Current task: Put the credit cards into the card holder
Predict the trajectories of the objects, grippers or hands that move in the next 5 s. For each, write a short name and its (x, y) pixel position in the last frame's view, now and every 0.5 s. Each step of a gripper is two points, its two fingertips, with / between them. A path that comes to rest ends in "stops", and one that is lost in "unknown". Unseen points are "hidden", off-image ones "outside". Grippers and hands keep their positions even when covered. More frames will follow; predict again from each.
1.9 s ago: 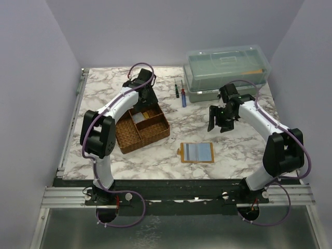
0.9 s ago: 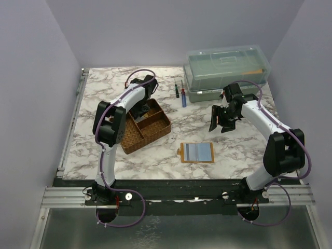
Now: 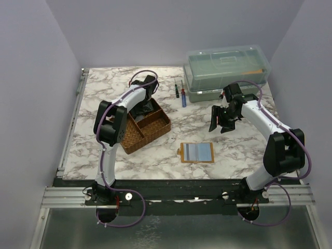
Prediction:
grey credit card with black stripe: (139, 117) (140, 115) (141, 113) (143, 112) (145, 111) stops
robot's left gripper: (135, 118)/(144, 115) (142, 113)/(143, 113) (142, 109)/(142, 109) (143, 107)/(143, 107) (144, 108)/(144, 108) (140, 109)/(150, 104) (136, 118)/(148, 112) (139, 115)/(142, 113) (141, 111)/(141, 111) (136, 113)/(145, 109) (135, 117)/(145, 112)

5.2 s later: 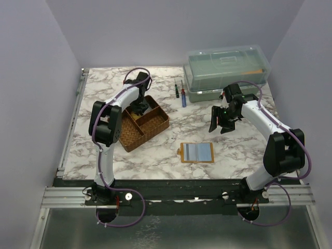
brown wicker basket: (141, 123) (141, 122) (141, 122) (140, 122) (140, 122) (140, 121) (140, 119) (140, 117) (140, 115) stops
grey credit card with black stripe: (146, 109) (146, 107) (146, 107) (145, 107) (145, 107) (144, 106) (145, 104) (145, 101) (146, 99) stops
robot's left gripper: (138, 114)/(142, 112) (142, 108)/(142, 108) (137, 112)/(146, 107) (134, 119)/(145, 112) (138, 113)/(144, 109) (139, 112)/(142, 110) (143, 99)/(145, 98) (145, 101)/(148, 99) (144, 97)/(150, 93) (146, 94)/(149, 92) (147, 94)/(151, 91)

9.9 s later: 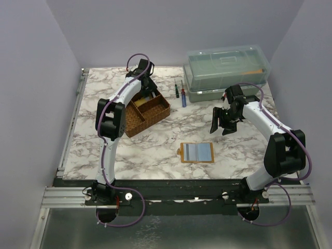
robot's left gripper: (148, 95)/(154, 91) (150, 92)/(153, 90) (151, 91)/(153, 90) (151, 91)/(152, 90) (150, 90)/(152, 88) (149, 90)/(153, 86) (143, 97)/(152, 91) (142, 100)/(152, 93) (145, 98)/(147, 97) (146, 92)/(146, 92) (146, 91)/(146, 91)

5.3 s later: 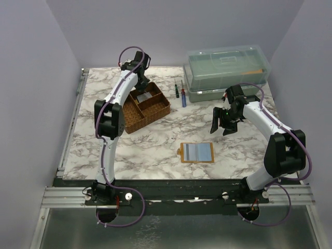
grey credit card with black stripe: (144, 97) (144, 97) (144, 97) (143, 97) (143, 97) (143, 97) (143, 97) (143, 97) (143, 97) (143, 95) (141, 91)
robot's left gripper: (143, 89)/(143, 89) (140, 90)/(140, 90) (135, 90)/(135, 90) (135, 93)/(135, 93) (133, 94)/(141, 87) (138, 91)/(145, 85) (138, 94)/(143, 88) (137, 99)/(143, 92) (137, 101)/(140, 97) (137, 97)/(137, 96) (138, 90)/(138, 90)
robot's right gripper: (212, 132)/(223, 135) (211, 131)/(222, 133) (200, 117)/(210, 118) (171, 103)/(179, 102) (171, 101)/(179, 100) (176, 111)/(184, 109) (177, 114)/(185, 112) stops

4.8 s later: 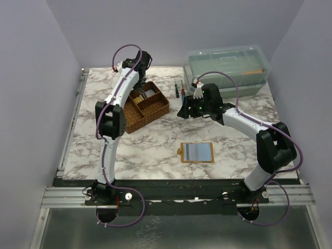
grey credit card with black stripe: (143, 94) (137, 85) (136, 81) (135, 79) (136, 80) (137, 81) (138, 83) (138, 84) (138, 83) (137, 82) (136, 81)
robot's left gripper: (138, 91)/(138, 90) (138, 87)/(138, 87) (137, 88)/(137, 88) (133, 77)/(133, 77) (136, 79)/(136, 79) (138, 81)/(138, 81) (138, 81)/(138, 81) (138, 83)/(138, 83) (138, 82)/(138, 82) (137, 80)/(137, 80) (137, 79)/(137, 79)
robot's right gripper: (178, 115)/(186, 113) (166, 109)/(174, 105) (146, 88)/(152, 87) (142, 91)/(146, 94) (140, 91)/(143, 93) (140, 91)/(142, 93) (141, 91)/(142, 93) (141, 93)/(143, 95) (141, 91)/(142, 93) (139, 89)/(140, 90) (138, 86)/(139, 88)

